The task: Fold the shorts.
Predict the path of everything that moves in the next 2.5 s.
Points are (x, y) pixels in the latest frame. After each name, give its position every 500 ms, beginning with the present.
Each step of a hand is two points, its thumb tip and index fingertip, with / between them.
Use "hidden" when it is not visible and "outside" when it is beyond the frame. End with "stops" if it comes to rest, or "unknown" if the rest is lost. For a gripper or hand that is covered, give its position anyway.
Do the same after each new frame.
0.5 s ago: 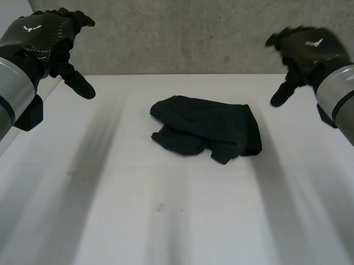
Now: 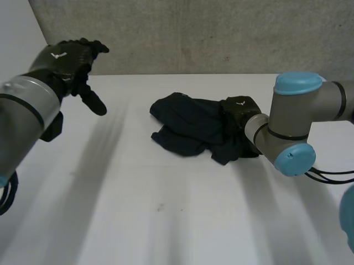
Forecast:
black shorts: (206, 128) (202, 133) (206, 139) (141, 134) (121, 129) (182, 172)
left robot hand: (103, 113)/(107, 51) (145, 155)/(156, 109) (147, 146)/(154, 130) (97, 90)/(96, 76) (129, 66)/(133, 59) (229, 128)/(242, 126)
right robot hand: (228, 137)/(222, 118) (217, 128)/(210, 111) (210, 132)/(202, 113) (225, 159)/(206, 101) (257, 158)/(244, 102) (275, 146)/(265, 92)

